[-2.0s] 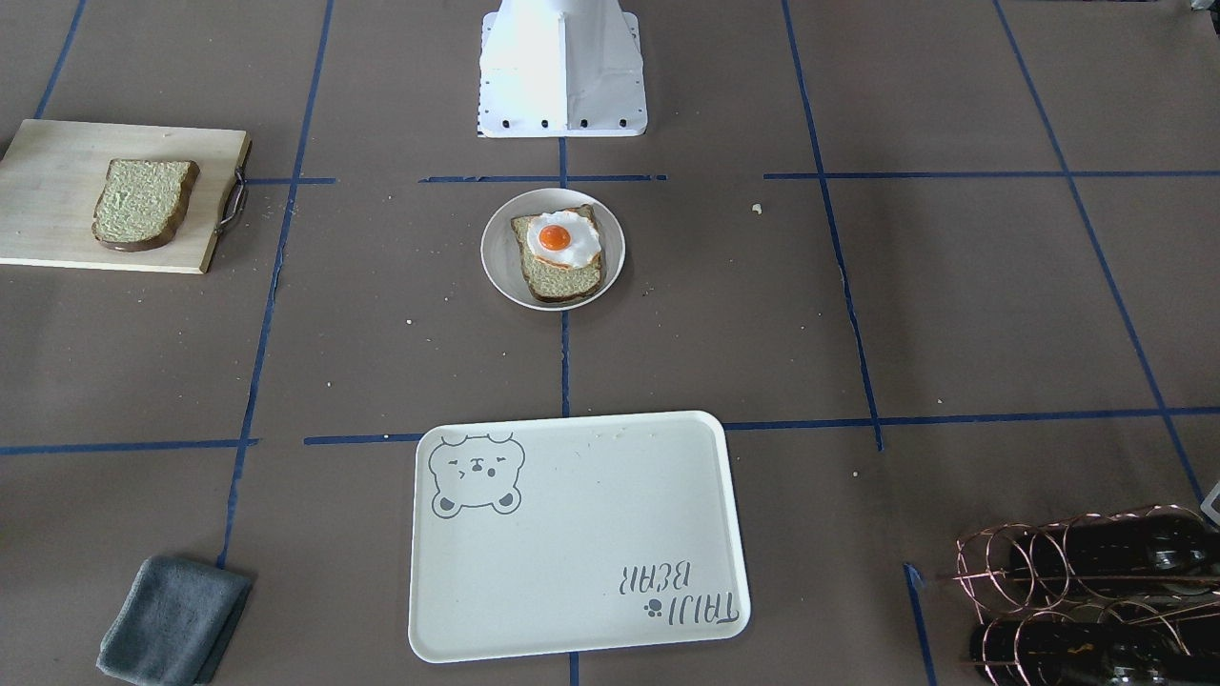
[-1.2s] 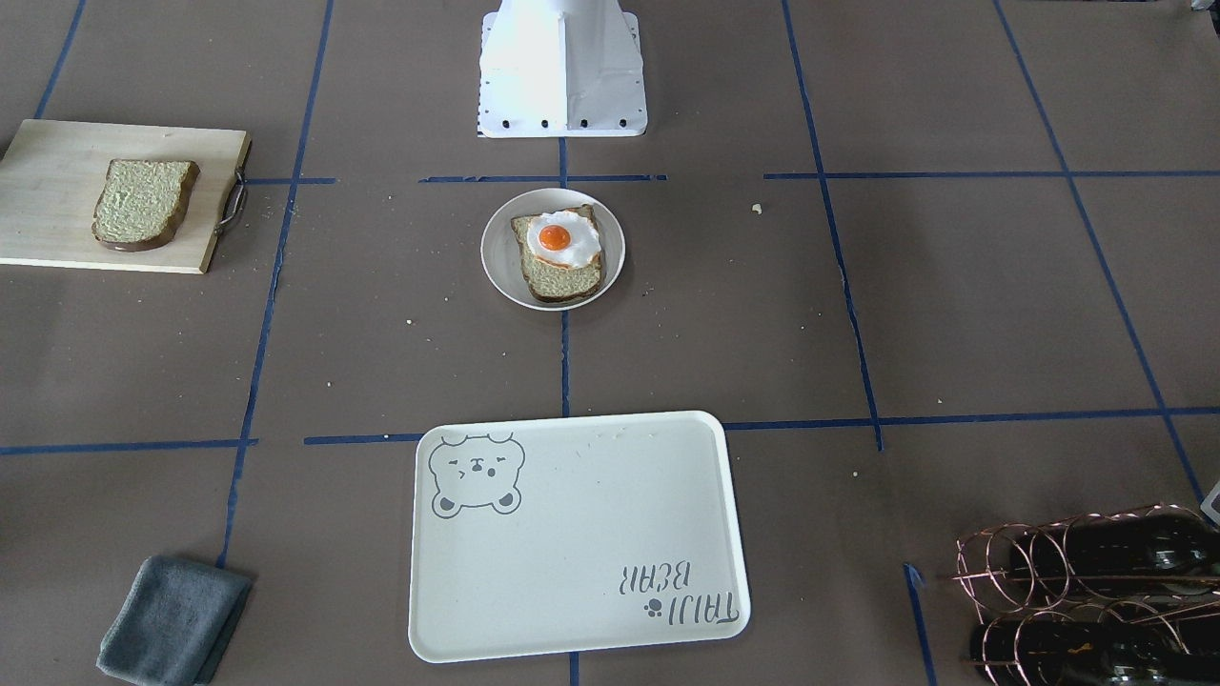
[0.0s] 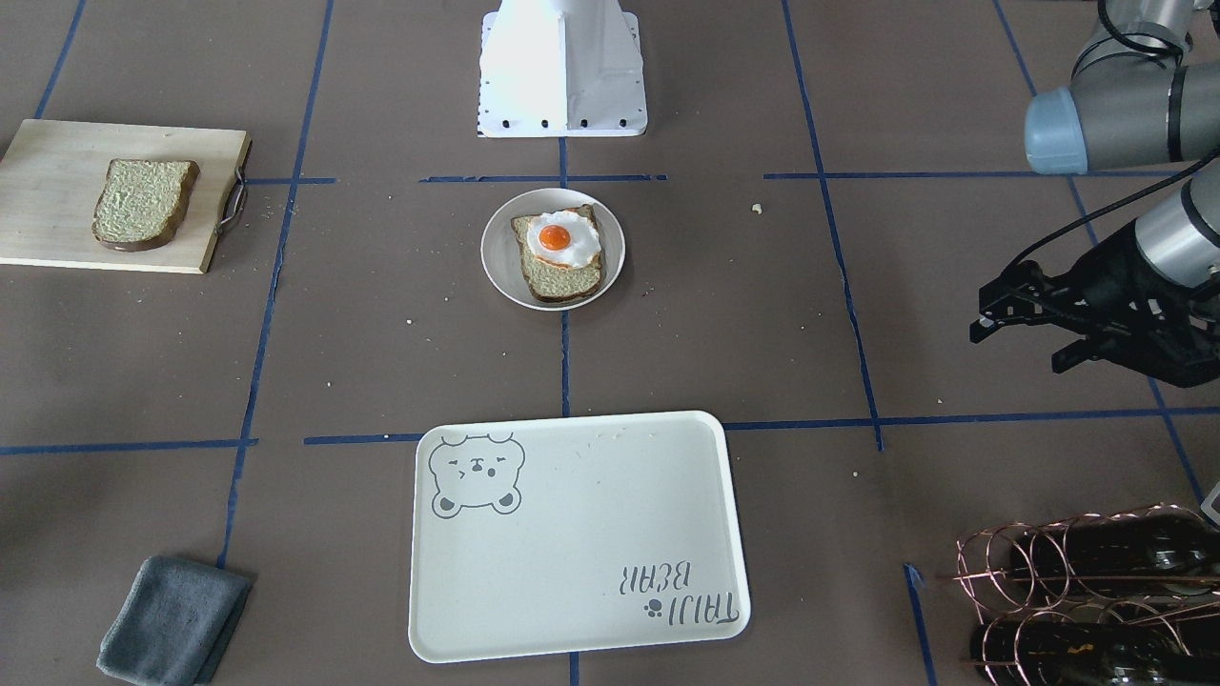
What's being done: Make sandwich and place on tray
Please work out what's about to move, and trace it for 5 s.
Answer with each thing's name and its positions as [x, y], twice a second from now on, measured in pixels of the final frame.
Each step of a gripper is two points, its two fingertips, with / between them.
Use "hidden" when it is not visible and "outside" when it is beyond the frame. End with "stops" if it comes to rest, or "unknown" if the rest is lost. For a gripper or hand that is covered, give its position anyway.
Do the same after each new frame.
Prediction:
plain bread slice: [145, 202] [145, 202] [145, 202] [145, 202] [145, 202] [144, 201] [142, 201] [153, 201] [186, 204] [218, 207] [316, 219]
robot's left gripper: [1053, 365]/[978, 336] [960, 356]/[888, 338] [916, 335]/[845, 318] stops
robot's right gripper: outside outside [73, 204]/[11, 210] [127, 196]/[66, 202] [128, 196]/[73, 201] [127, 200]/[89, 203] [126, 202]/[105, 204] [124, 202]/[115, 203] [141, 192]/[132, 194] [184, 204]/[180, 206] [315, 240]/[310, 242]

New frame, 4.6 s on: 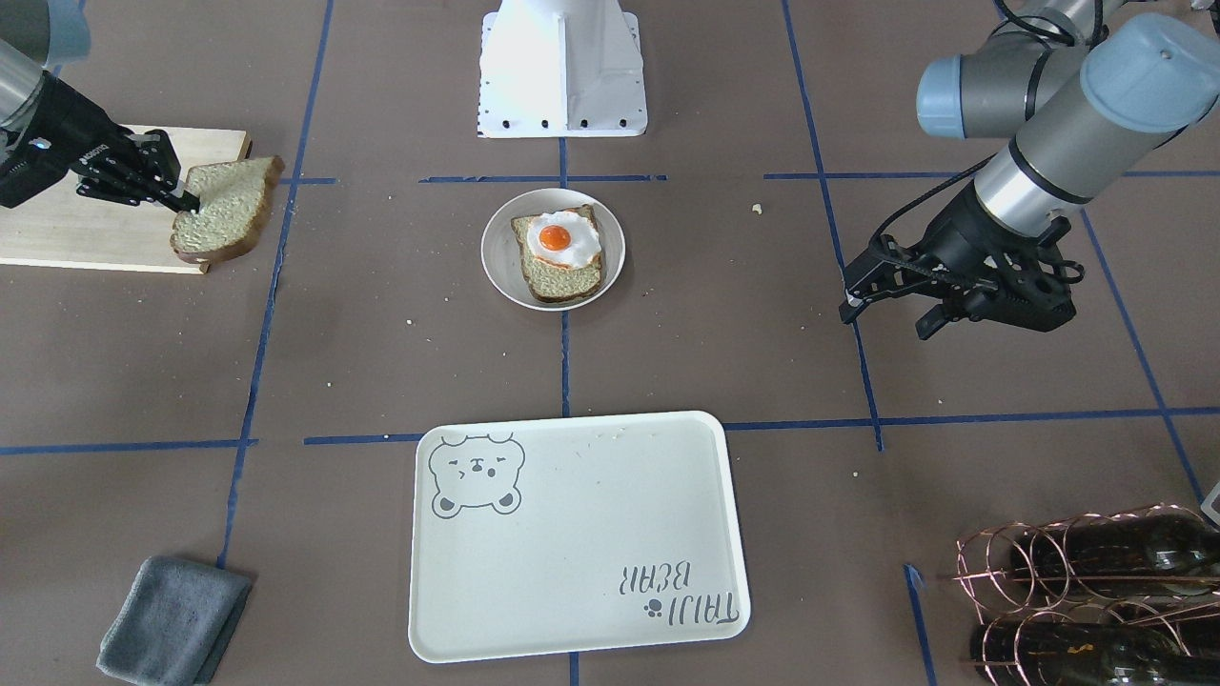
plain bread slice: [225, 208] [339, 222] [453, 236] [553, 248] stops
robot's left gripper: [914, 334]/[844, 318] [913, 332]/[843, 317] [913, 333]/[843, 318] [912, 333]/[842, 318] [912, 334]/[842, 318] [904, 334]/[834, 318] [805, 310]/[737, 300] [699, 270]/[644, 266] [650, 250]/[620, 247] [631, 245]/[606, 243] [622, 245]/[604, 244]
robot's right gripper: [202, 212]/[198, 215] [357, 239]/[352, 242] [501, 244]/[495, 246] [523, 246]/[518, 248] [530, 245]/[525, 247] [538, 248]/[493, 261] [473, 281]/[404, 289] [341, 315]/[263, 325] [221, 343]/[135, 359] [152, 352]/[63, 371] [134, 353]/[45, 371]

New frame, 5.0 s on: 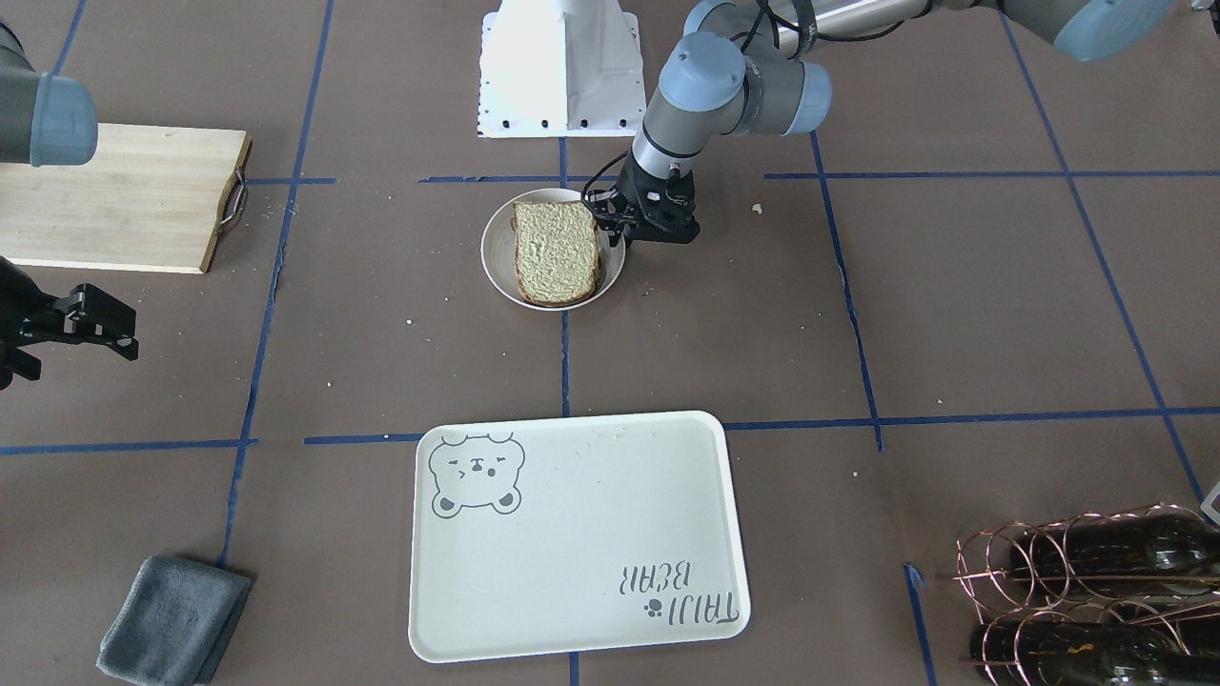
plain bread slice: [557, 252] [555, 261] [553, 271] [560, 326] [570, 416] [580, 506] [581, 528] [581, 535] stops
round white plate: [553, 248] [552, 258] [551, 268] [559, 322] [566, 409] [573, 497] [574, 518] [575, 525] stops
egg-topped bread slice: [559, 253] [559, 263] [559, 273] [563, 325] [568, 408] [573, 492] [574, 513] [574, 520] stops
robot's left gripper: [621, 245]/[605, 244] [610, 243]/[608, 242] [612, 255]/[610, 254] [628, 300]/[626, 300] [625, 379]/[622, 381] [619, 436]/[617, 437] [617, 461]/[615, 463] [655, 432]/[634, 453] [755, 365]/[704, 383] [876, 338]/[808, 341] [1032, 336]/[955, 326]
robot's right gripper: [133, 353]/[44, 371] [109, 350]/[18, 370] [51, 352]/outside outside outside outside outside outside outside outside outside

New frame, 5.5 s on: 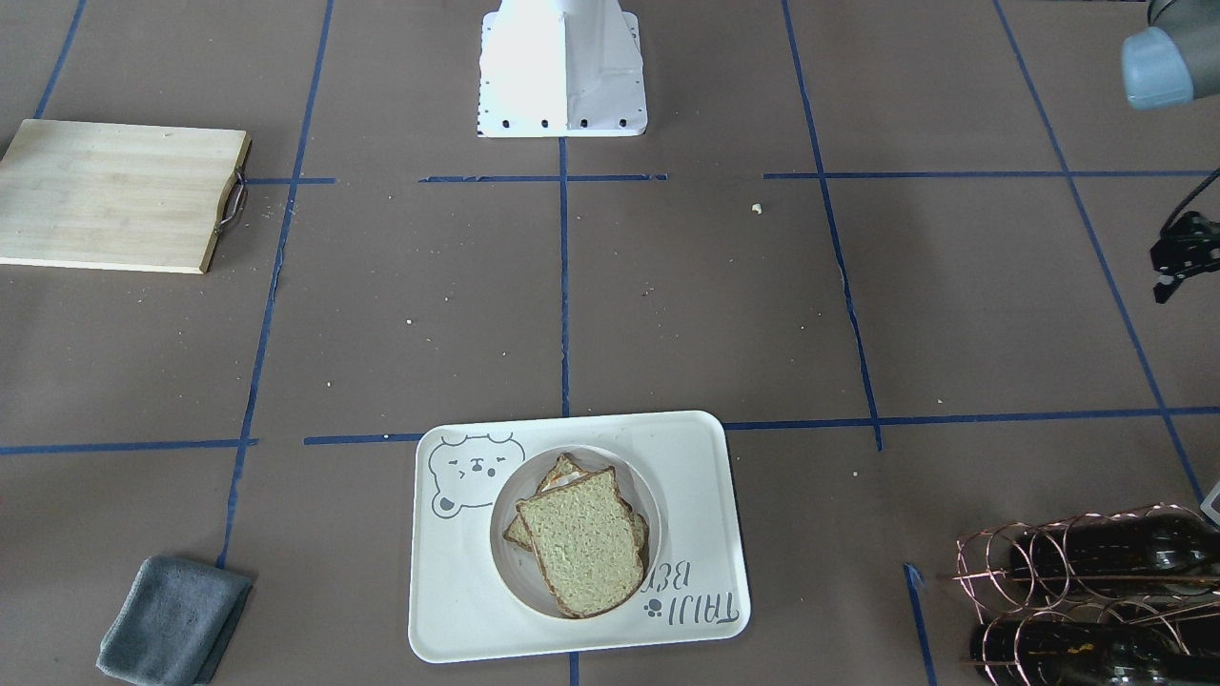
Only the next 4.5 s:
robot's left gripper: outside/[1159, 297] outside outside outside outside stops

